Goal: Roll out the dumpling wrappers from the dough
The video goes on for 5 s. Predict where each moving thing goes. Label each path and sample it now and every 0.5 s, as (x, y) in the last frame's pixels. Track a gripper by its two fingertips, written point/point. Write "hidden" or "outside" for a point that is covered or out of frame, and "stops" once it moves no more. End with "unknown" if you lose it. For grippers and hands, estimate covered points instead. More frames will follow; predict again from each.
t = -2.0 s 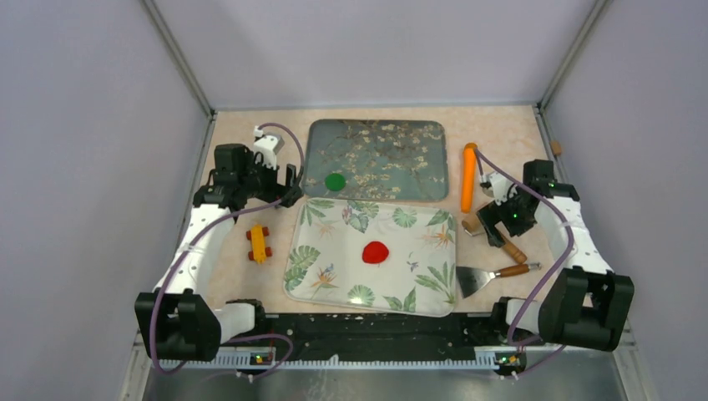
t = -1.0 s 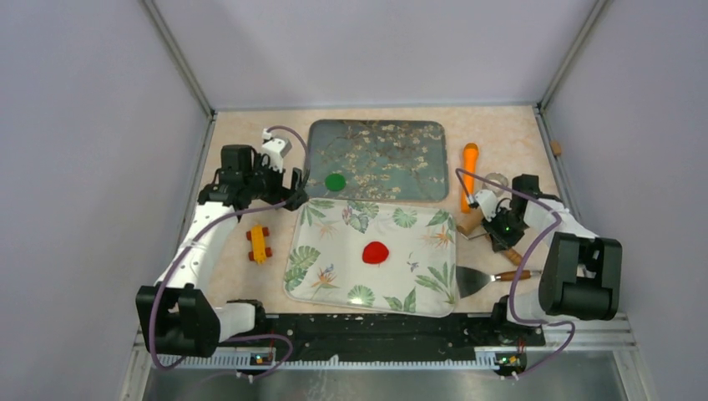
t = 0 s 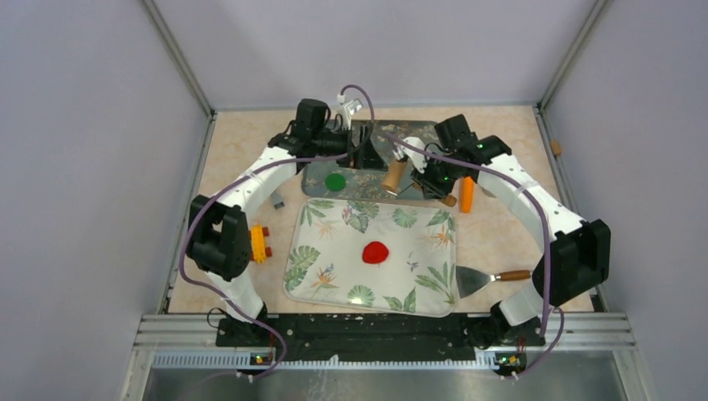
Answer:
wooden dough roller: (418, 187) (405, 210) (386, 193) (356, 175) (347, 170) (347, 152) (348, 148) (350, 148) (352, 146) (359, 154) (360, 164)
robot's left gripper: (371, 165)/(386, 166) (350, 185)/(363, 183) (374, 182)/(377, 179) (370, 174)/(369, 169) (364, 169)/(361, 165) (363, 151)/(361, 147) (365, 147)/(362, 141) (368, 148)/(365, 143) (351, 136)/(349, 132) (354, 132)/(356, 129) (338, 160)/(348, 166)
robot's right gripper: (426, 194)/(428, 188) (414, 214)/(415, 206) (394, 195)/(396, 188) (400, 165)/(414, 151) (392, 172)/(395, 178) (368, 161)/(365, 167) (377, 154)/(368, 148) (361, 172)/(347, 161) (368, 174)/(358, 167) (360, 171)/(361, 166) (372, 186)/(374, 184)

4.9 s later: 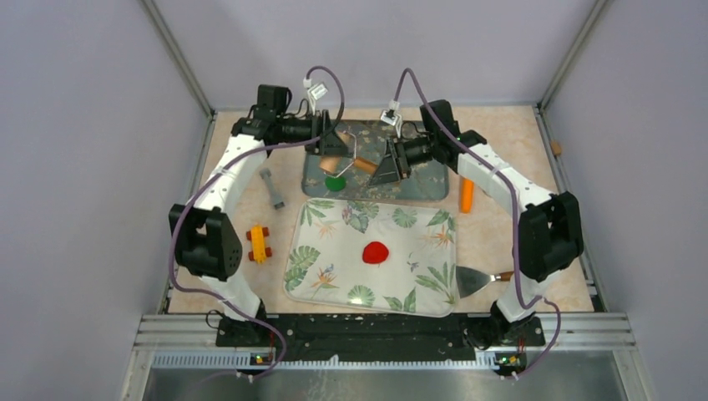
wooden dough roller: (357, 162) (370, 173) (374, 176) (378, 179) (384, 187) (383, 191) (384, 196) (391, 218) (392, 233) (385, 240) (376, 242)
robot's left gripper: (346, 152)/(352, 153) (354, 161)/(360, 195) (379, 168)/(377, 195) (387, 176)/(385, 187) (385, 186)/(386, 196) (389, 187)/(391, 196) (391, 189)/(393, 198) (397, 215)/(398, 224) (403, 234)/(405, 242) (394, 238)/(396, 247) (376, 241)/(380, 249)
robot's right gripper: (368, 183)/(370, 181) (385, 196)/(387, 193) (387, 200)/(390, 197) (386, 200)/(389, 197) (402, 174)/(417, 171) (397, 182)/(407, 182) (395, 186)/(399, 186) (400, 212)/(405, 212) (405, 230)/(410, 229) (396, 238)/(401, 235) (379, 236)/(383, 234)

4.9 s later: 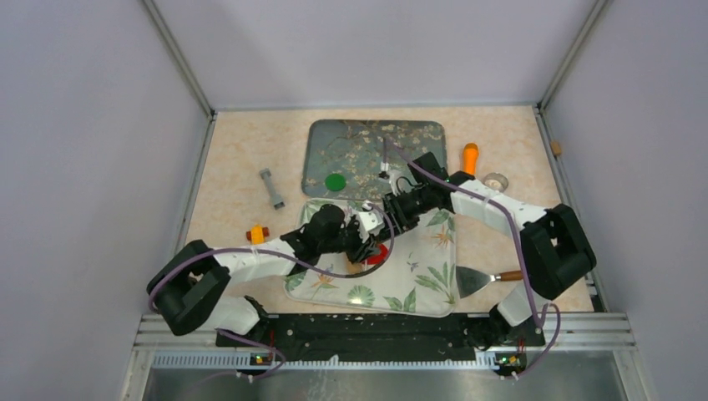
wooden dough roller: (374, 241) (387, 244) (396, 245) (408, 238) (406, 230) (409, 226) (413, 225) (412, 227) (399, 232) (388, 236) (384, 238)
red dough: (374, 254) (373, 254) (373, 255) (385, 251) (390, 249) (391, 249) (391, 249) (391, 249) (381, 253) (372, 257) (371, 257)
white leaf-patterned tray: (371, 256) (371, 256) (371, 256) (384, 252) (389, 250) (389, 250) (389, 250) (389, 250) (379, 256) (369, 260) (368, 260)
robot's left gripper: (377, 242)/(380, 250) (395, 239)/(398, 247) (411, 241)/(414, 250) (427, 235)/(429, 244) (422, 227)/(424, 235) (415, 224)/(417, 232) (409, 218)/(413, 236) (419, 226)/(421, 232) (404, 230)/(406, 238) (391, 226)/(394, 234) (387, 238)/(390, 246)
robot's right gripper: (379, 238)/(384, 236) (396, 235)/(400, 230) (405, 240)/(411, 236) (418, 235)/(424, 231) (418, 224)/(424, 221) (412, 221)/(418, 217) (420, 218)/(427, 215) (421, 223)/(428, 221) (407, 228)/(413, 226) (393, 220)/(398, 218) (390, 234)/(396, 231)

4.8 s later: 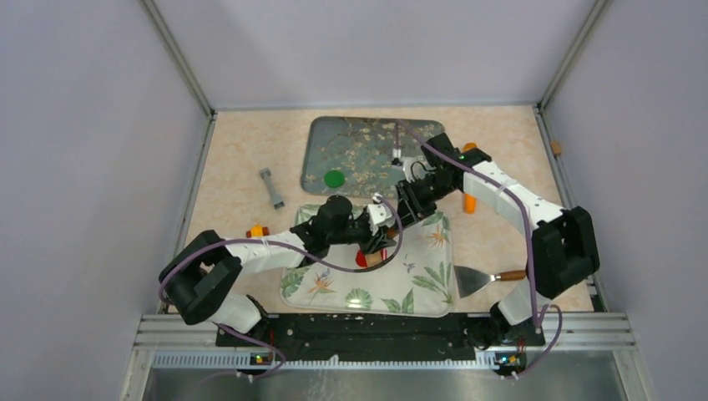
wooden dough roller: (388, 237) (375, 241) (370, 243) (393, 238) (407, 234) (419, 226) (423, 221) (428, 223) (441, 224) (428, 215) (415, 216)
red dough: (372, 257) (371, 256) (370, 256) (371, 256) (378, 252) (392, 247) (400, 245) (405, 245) (416, 244) stops
white leaf-patterned tray: (368, 260) (368, 260) (368, 260) (370, 259) (379, 254) (392, 249) (399, 249) (403, 249) (414, 248) stops
robot's left gripper: (392, 234)/(395, 241) (378, 241)/(382, 248) (369, 238)/(373, 246) (396, 238)/(399, 246) (413, 232)/(416, 240) (433, 226)/(435, 235) (431, 210)/(434, 218) (435, 224)/(438, 232) (453, 224)/(454, 232) (430, 207)/(432, 216) (420, 215)/(422, 223)
robot's right gripper: (396, 229)/(401, 227) (380, 236)/(385, 232) (370, 231)/(374, 227) (397, 233)/(402, 229) (411, 230)/(418, 226) (429, 224)/(437, 220) (423, 204)/(429, 200) (429, 217)/(435, 214) (445, 217)/(452, 214) (428, 202)/(433, 200) (415, 209)/(425, 207)

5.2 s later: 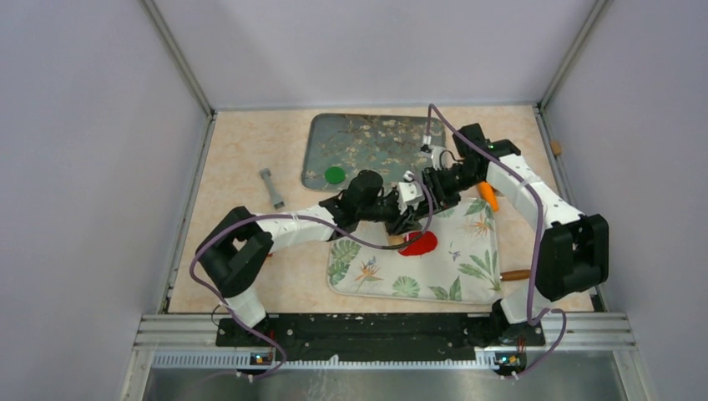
wooden dough roller: (414, 218) (439, 223) (459, 226) (471, 224) (458, 226) (440, 230) (420, 228) (412, 227) (396, 243) (386, 234) (410, 225)
red dough: (417, 244) (418, 244) (424, 244) (434, 244) (434, 244) (425, 247) (406, 253) (402, 253) stops
white leaf-patterned tray: (415, 248) (416, 248) (421, 248) (429, 248) (429, 248) (419, 251) (399, 257) stops
metal scraper with wooden handle: (498, 278) (499, 278) (505, 278) (513, 278) stops
robot's left gripper: (420, 219)/(422, 227) (451, 222)/(453, 230) (467, 226)/(468, 234) (488, 223)/(489, 231) (469, 214)/(471, 222) (449, 226)/(452, 234) (418, 231)/(421, 238) (416, 221)/(419, 229) (401, 243)/(403, 251) (389, 230)/(392, 238) (413, 221)/(417, 229)
robot's right gripper: (416, 217)/(422, 216) (448, 220)/(454, 219) (462, 223)/(469, 222) (482, 219)/(490, 218) (464, 211)/(470, 208) (445, 223)/(451, 219) (416, 227)/(421, 224) (414, 218)/(419, 214) (400, 241)/(404, 236) (386, 228)/(390, 223) (412, 221)/(416, 215)

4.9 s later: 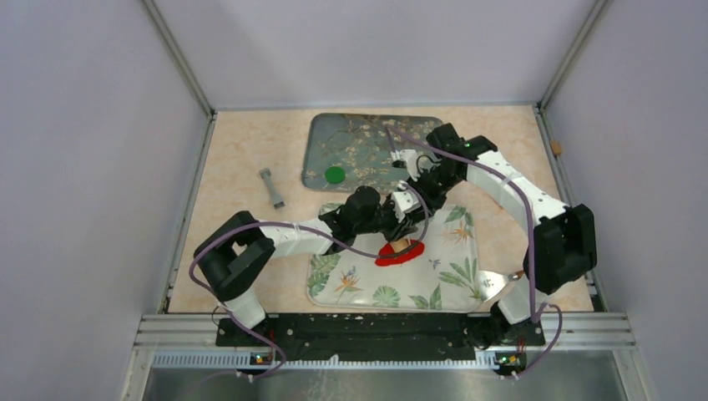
wooden dough roller: (410, 225) (404, 229) (389, 233) (385, 236) (399, 239) (394, 242) (382, 246) (370, 251) (373, 235) (371, 222) (371, 222)
red dough: (399, 253) (396, 255) (391, 256) (391, 256) (391, 256) (386, 257) (379, 258) (373, 260) stops
white leaf-patterned tray: (394, 257) (391, 259) (385, 260) (385, 260) (385, 260) (380, 261) (374, 263) (367, 265) stops
robot's left gripper: (414, 221)/(417, 229) (406, 224)/(410, 231) (391, 226)/(395, 232) (383, 233)/(387, 239) (407, 237)/(410, 245) (394, 241)/(397, 248) (382, 243)/(386, 251) (369, 251)/(373, 259) (369, 228)/(377, 245) (364, 210)/(371, 237) (384, 211)/(386, 231)
robot's right gripper: (412, 221)/(416, 215) (405, 222)/(408, 218) (389, 223)/(393, 220) (381, 229)/(385, 224) (406, 236)/(410, 231) (392, 238)/(396, 233) (380, 240)/(383, 235) (369, 249)/(372, 244) (372, 227)/(374, 221) (390, 218)/(387, 207) (379, 227)/(373, 217)

